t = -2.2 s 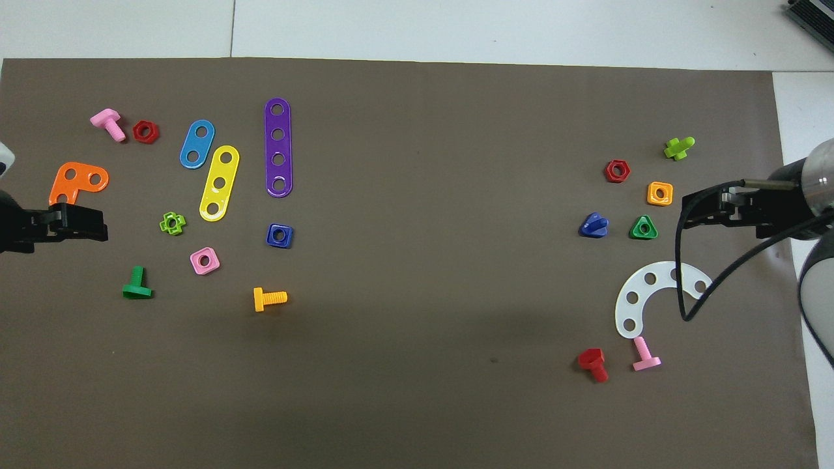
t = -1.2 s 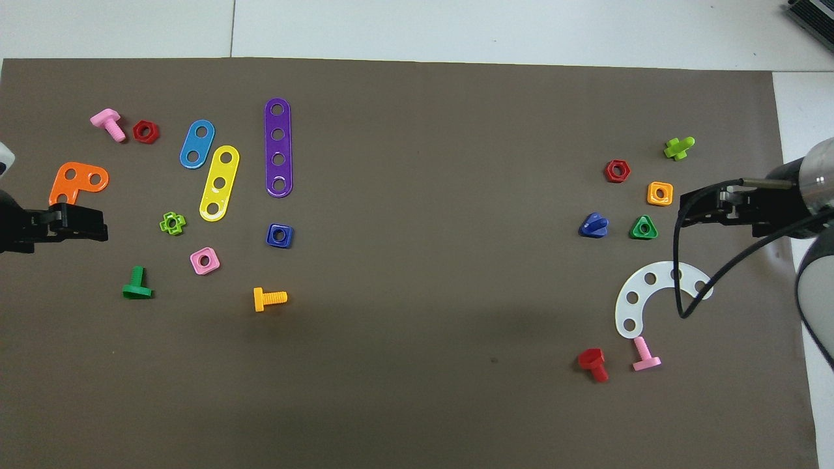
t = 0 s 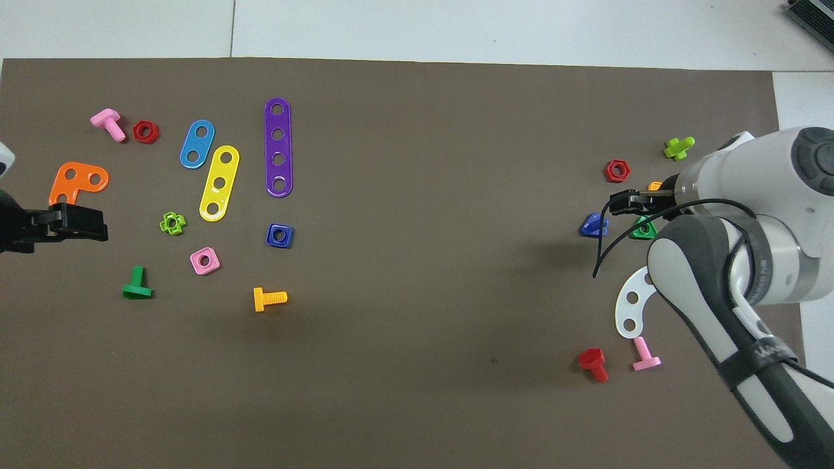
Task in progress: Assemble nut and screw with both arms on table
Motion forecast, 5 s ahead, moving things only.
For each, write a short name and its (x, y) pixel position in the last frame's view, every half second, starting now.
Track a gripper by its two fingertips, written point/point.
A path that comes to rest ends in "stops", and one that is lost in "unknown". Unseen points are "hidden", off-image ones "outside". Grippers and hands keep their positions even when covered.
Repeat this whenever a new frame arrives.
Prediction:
robot's right gripper: (663, 212)/(616, 209) (629, 211)/(586, 209) (613, 213)/(575, 212) (612, 214)/(578, 214) (616, 219)/(586, 220) (610, 220)/(588, 221) (597, 215)/(588, 216) (512, 218)/(502, 218) (452, 229)/(442, 228) (428, 237)/(419, 236) (433, 245)/(423, 243)

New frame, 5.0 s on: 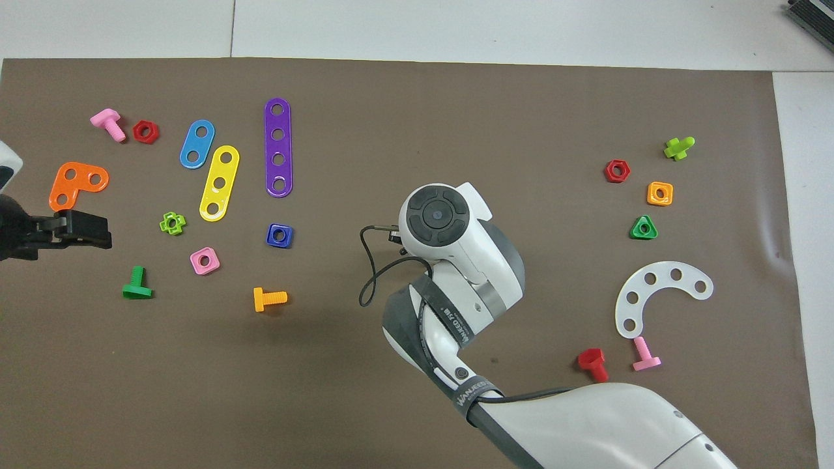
blue square nut: (279, 236) (279, 236) (279, 236) (279, 236) (279, 236) (279, 236) (279, 236) (292, 233) (341, 232) hidden (413, 251)
robot's left gripper: (102, 239)/(32, 251) (162, 228)/(98, 235) (249, 196)/(195, 197) (285, 207)/(240, 206) (297, 227)/(257, 224) (297, 236)/(261, 232) (289, 236)/(266, 232) (292, 233)/(271, 229) (352, 228)/(330, 228) (415, 237)/(392, 241) (426, 249)/(404, 252)
robot's right gripper: (432, 245)/(423, 243) (447, 227)/(437, 225) (427, 247)/(417, 245) (423, 250)/(414, 248) (433, 250)/(405, 246) (475, 229)/(426, 217) (624, 199)/(565, 184) (725, 208)/(659, 198) (738, 220)/(669, 215) stops

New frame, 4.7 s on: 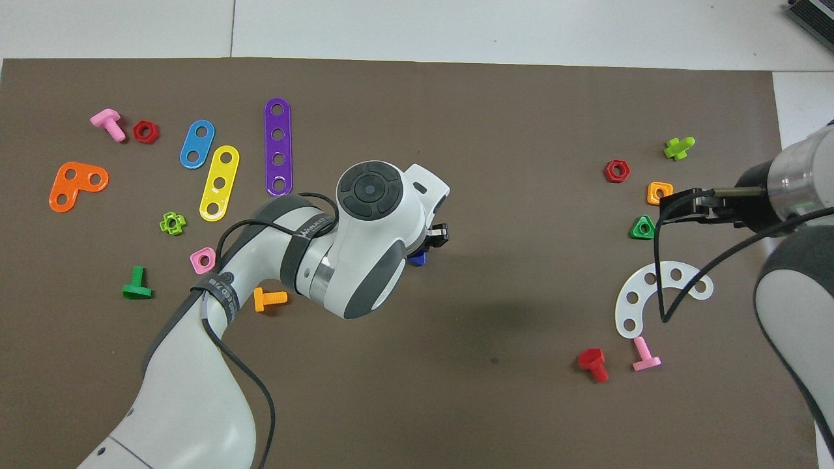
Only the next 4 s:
robot's left gripper: (424, 244)/(401, 247) (427, 250)/(405, 253) (424, 249)/(402, 251) (422, 229)/(375, 235) (336, 185)/(285, 186) (206, 212)/(148, 208) (166, 236)/(100, 232) (143, 220)/(77, 225) (140, 223)/(73, 225)

